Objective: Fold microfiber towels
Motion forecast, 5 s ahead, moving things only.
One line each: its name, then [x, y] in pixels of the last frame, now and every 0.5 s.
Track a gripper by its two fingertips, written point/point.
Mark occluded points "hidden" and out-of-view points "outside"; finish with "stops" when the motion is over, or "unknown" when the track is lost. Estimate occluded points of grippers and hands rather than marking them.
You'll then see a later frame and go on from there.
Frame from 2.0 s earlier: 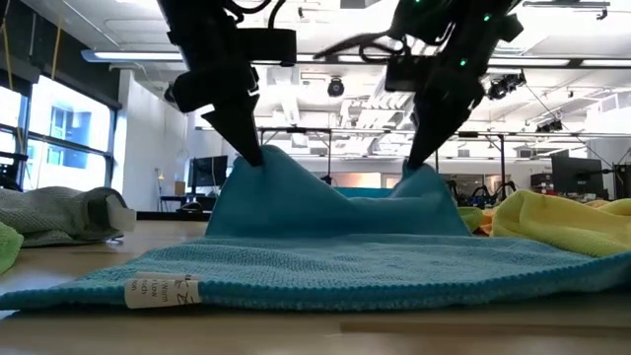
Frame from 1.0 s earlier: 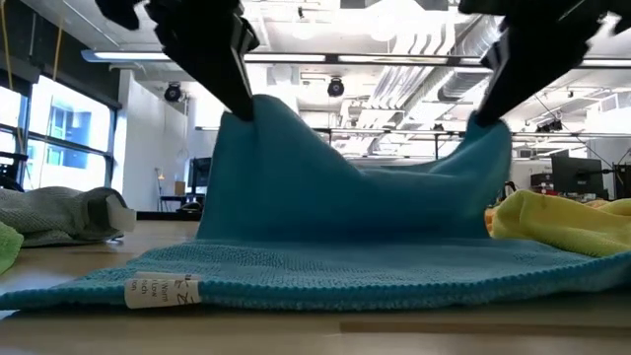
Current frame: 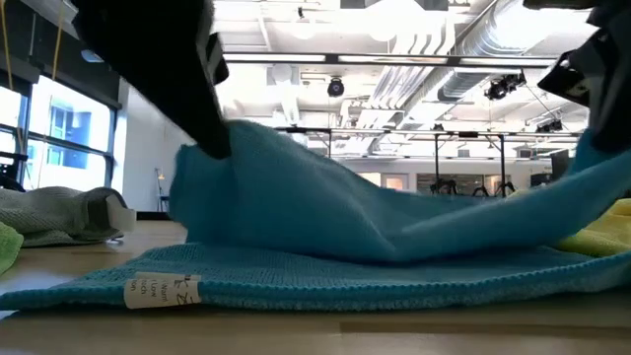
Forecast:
blue microfiber towel: [357, 237] [355, 239] [349, 235] [347, 236] [345, 238] [340, 268] [340, 268] [341, 267] [343, 263] [345, 257] [347, 251]
robot's left gripper: [225, 142]/[225, 142] [198, 138]/[198, 138] [197, 125]/[197, 125] [198, 126]/[198, 126] [161, 131]/[154, 123] [183, 141]/[168, 120] [234, 172]/[231, 168] [212, 225]/[209, 227] [200, 247]/[197, 252] [215, 242]/[214, 248] [214, 242]/[213, 248]
robot's right gripper: [610, 152]/[609, 152] outside [569, 198]/[551, 197] outside outside/[622, 212] [629, 206]/[593, 205] [558, 220]/[545, 213] [528, 214]/[517, 209] [519, 213]/[508, 209] [494, 213]/[487, 209] [466, 253]/[461, 244]

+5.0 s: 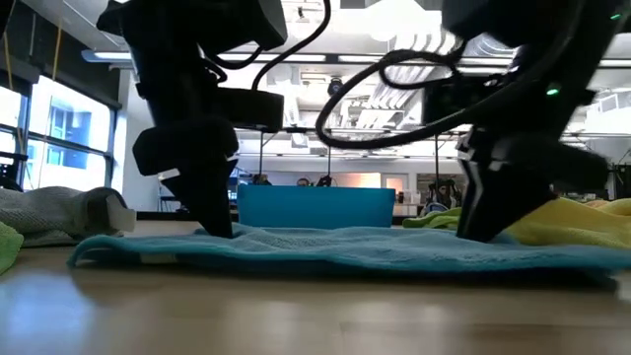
blue microfiber towel: [347, 251] [344, 248] [342, 245] [338, 245] [335, 245] [332, 245] [332, 245] [333, 245] [337, 244] [367, 239] [386, 223]
robot's left gripper: [214, 242]/[213, 248] [198, 244]/[202, 249] [206, 224]/[211, 228] [190, 231]/[189, 235] [170, 243]/[172, 246] [170, 246]/[177, 245] [180, 244]/[188, 242] [186, 242]/[194, 241] [200, 235]/[208, 234] [246, 188]/[253, 184] [237, 167]/[241, 158]
robot's right gripper: [466, 253]/[461, 244] [424, 239]/[421, 231] [434, 188]/[433, 185] [481, 239]/[479, 235] [458, 233]/[460, 232] [438, 212]/[444, 218] [429, 241]/[437, 248] [430, 242]/[434, 246] [436, 246]/[436, 247] [441, 222]/[441, 222] [416, 178]/[416, 178]

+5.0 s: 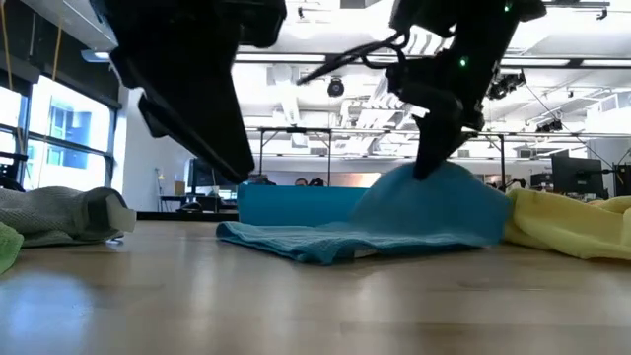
blue microfiber towel: [386, 223] [380, 225] [353, 224] [341, 228] [335, 238] stops
robot's left gripper: [237, 167]/[241, 158] [189, 151]/[183, 137] [132, 144]/[116, 129] [117, 141]/[97, 127] [131, 147]/[116, 137] [220, 184]/[223, 186] [260, 173]/[263, 170] [286, 169]/[293, 163] [293, 169]/[299, 164] [294, 169]/[298, 163] [286, 178]/[294, 172]
robot's right gripper: [416, 178]/[416, 178] [374, 194]/[374, 194] [316, 181]/[316, 181] [292, 189]/[295, 189] [282, 158]/[297, 158] [416, 138]/[419, 126] [497, 157]/[503, 154] [501, 112]/[494, 121] [505, 125]/[500, 136] [513, 130]/[506, 141] [513, 130]/[506, 141]

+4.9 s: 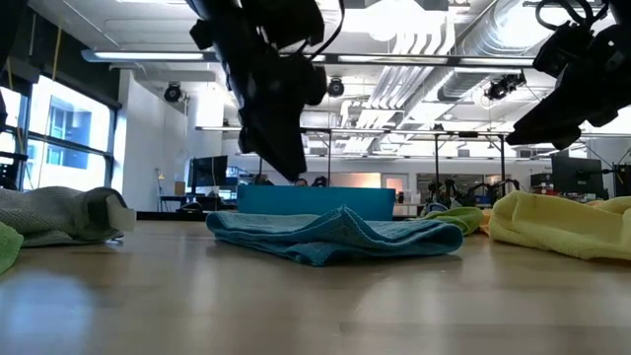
blue microfiber towel: [335, 238] [335, 238] [335, 238] [335, 238] [334, 237] [346, 231] [376, 204] [394, 157] [367, 177] [339, 197] [317, 213]
robot's left gripper: [292, 174]/[299, 166] [267, 199]/[282, 192] [264, 223]/[282, 215] [263, 225]/[279, 218] [262, 232]/[274, 232] [277, 228]/[278, 228] [354, 149]/[355, 148] [366, 105]/[367, 104] [338, 149]/[340, 148] [295, 174]/[297, 174] [277, 179]/[279, 179]

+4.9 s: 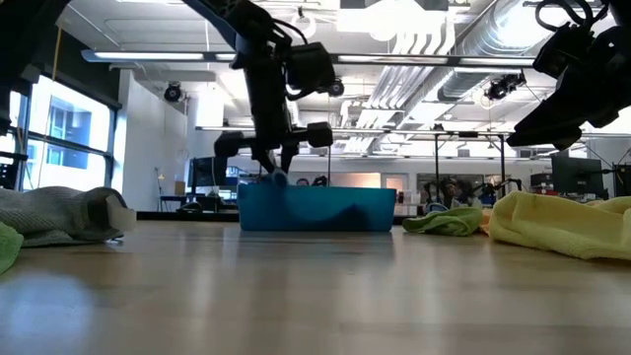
gray microfiber towel: [59, 216] [59, 216] [59, 216] [59, 216] [60, 217] [73, 218] [99, 219] [126, 220] [132, 221] [138, 222] [185, 224]
green microfiber towel: [8, 246] [8, 246] [8, 246] [8, 246] [8, 246] [10, 243] [14, 237] [18, 231] stops
robot's left gripper: [278, 179]/[281, 179] [277, 179]/[282, 179] [271, 160]/[287, 160] [249, 145]/[251, 146] [72, 154]/[66, 164] [80, 195]/[79, 211] [177, 212]/[177, 213] [320, 125]/[320, 124] [177, 169]/[170, 169] [137, 192]/[122, 200] [279, 194]/[278, 195]

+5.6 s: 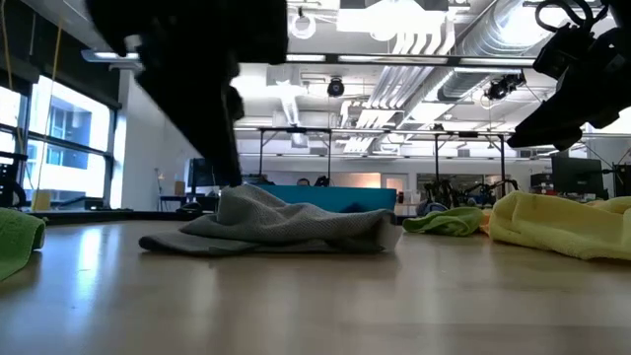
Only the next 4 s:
gray microfiber towel: [276, 226] [276, 226] [270, 227] [285, 212] [314, 181] [347, 146] [388, 97] [395, 90] [399, 111]
robot's left gripper: [235, 176]/[231, 170] [207, 229]/[194, 236] [214, 248]/[209, 251] [251, 178]/[251, 178] [334, 25]/[334, 25] outside outside outside outside
robot's right gripper: [515, 133]/[508, 144] [517, 137]/[509, 147] [518, 139]/[510, 149] [518, 139]/[511, 149] [517, 141]/[510, 150] [515, 134]/[507, 145] [493, 94]/[488, 109] [470, 48]/[460, 66] [456, 56]/[446, 72]

